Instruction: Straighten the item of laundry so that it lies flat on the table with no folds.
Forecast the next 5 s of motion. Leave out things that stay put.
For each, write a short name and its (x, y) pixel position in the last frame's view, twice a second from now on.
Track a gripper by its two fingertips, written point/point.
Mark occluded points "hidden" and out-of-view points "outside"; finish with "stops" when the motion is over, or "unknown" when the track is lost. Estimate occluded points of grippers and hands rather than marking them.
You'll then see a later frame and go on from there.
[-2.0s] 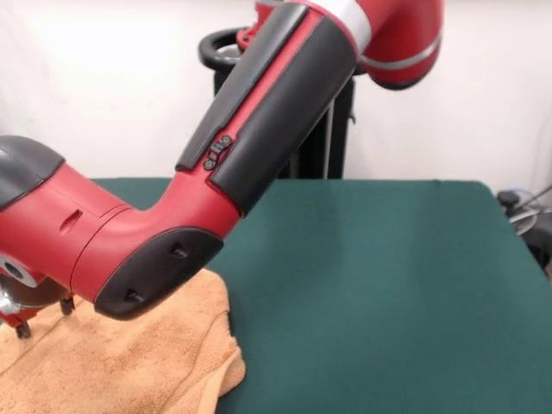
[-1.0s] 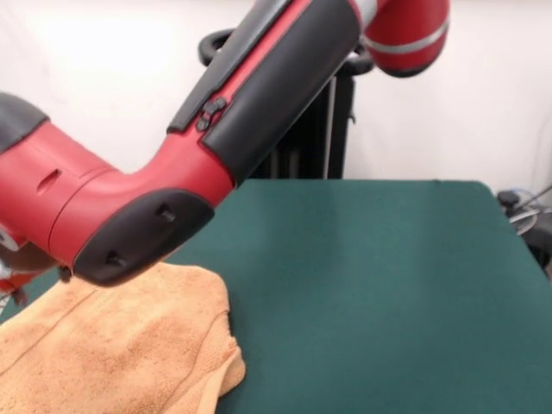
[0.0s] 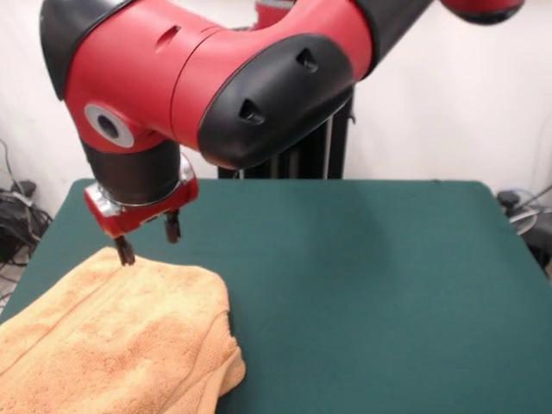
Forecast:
gripper: (166, 239)/(136, 256) (175, 259)/(144, 275) (182, 276)/(149, 290) (210, 302)/(177, 316) (235, 332)/(202, 345) (243, 344)/(210, 358) (238, 354)/(205, 368) (235, 363)/(202, 377) stops

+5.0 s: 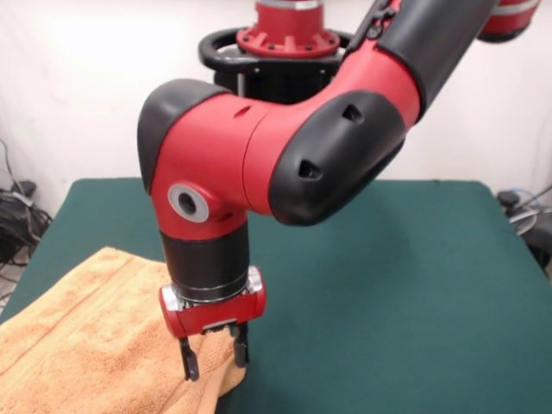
orange towel: (112, 347) (112, 347) (112, 347) (112, 347) (112, 347) (112, 347) (117, 348) (139, 356) (167, 366) (181, 370) (194, 371)
gripper: (237, 366)/(203, 377) (239, 370)/(207, 380) (240, 371)/(207, 382) (242, 374)/(209, 384) (230, 380)/(224, 382) (227, 381)/(227, 381) (225, 381)/(225, 381) (243, 400)/(243, 400) (263, 403)/(263, 403) (273, 404)/(273, 404) outside

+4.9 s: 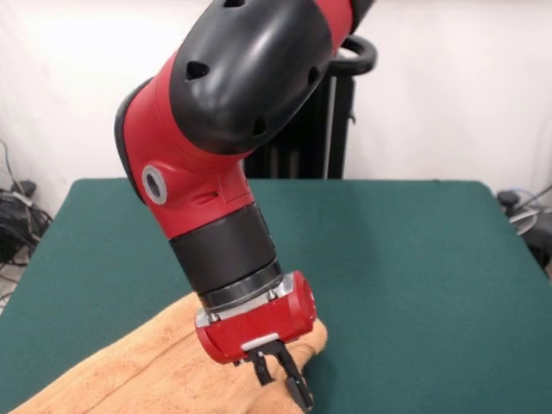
orange towel: (190, 369) (211, 376) (201, 377) (203, 380) (204, 380) (203, 380) (199, 377) (198, 373) (198, 371) stops
gripper: (294, 412)/(294, 412) (308, 409)/(308, 410) (268, 390)/(268, 390) (273, 396)/(273, 396) (300, 384)/(268, 404) (290, 382)/(258, 402) (271, 374)/(240, 393) (248, 363)/(218, 382) (240, 360)/(210, 378) (226, 338)/(195, 355) (255, 322)/(220, 338)

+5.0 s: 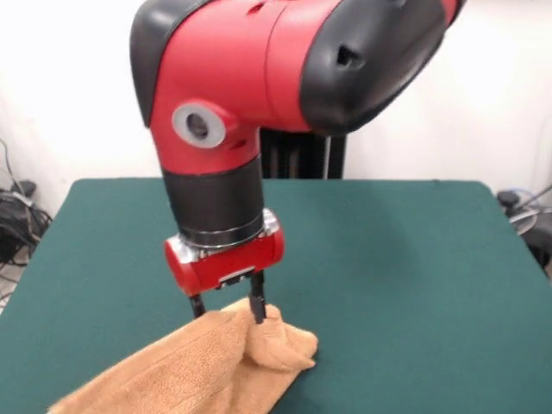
orange towel: (198, 367) (191, 356) (185, 349) (228, 380) stops
gripper: (253, 323)/(219, 338) (280, 310)/(242, 324) (301, 313)/(257, 327) (312, 312)/(268, 330) (380, 341)/(333, 365) (286, 319)/(247, 337) (245, 314)/(242, 315) (249, 319)/(249, 319) (258, 325)/(258, 325) (242, 327)/(242, 327) (234, 330)/(234, 330)

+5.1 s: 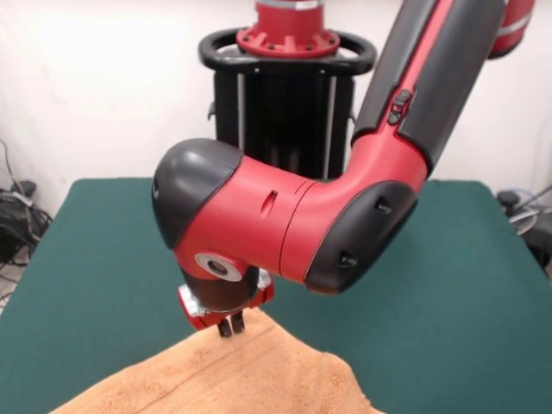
gripper: (234, 332)/(234, 332) (235, 335)/(235, 335) (239, 319)/(239, 319) (258, 289)/(258, 289) (269, 243)/(269, 243) (271, 201)/(271, 201) (221, 257)/(221, 257) (191, 309)/(191, 309) (244, 358)/(244, 358) (232, 365)/(232, 365) (219, 374)/(219, 374)

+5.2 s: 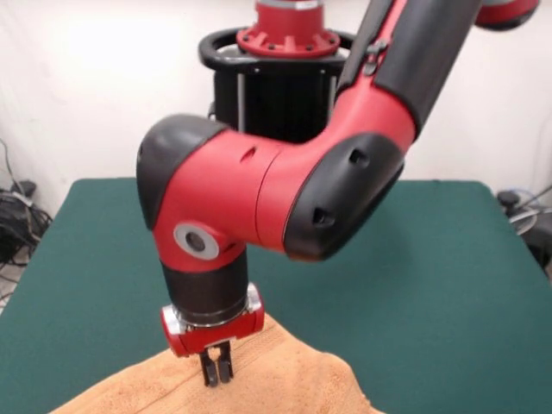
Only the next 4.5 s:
gripper: (220, 381)/(220, 381) (220, 388)/(220, 388) (220, 387)/(220, 387) (220, 386)/(220, 386) (226, 372)/(226, 372) (226, 316)/(226, 316) (220, 263)/(220, 263) (234, 246)/(234, 246) (206, 263)/(206, 263) (182, 276)/(182, 276)

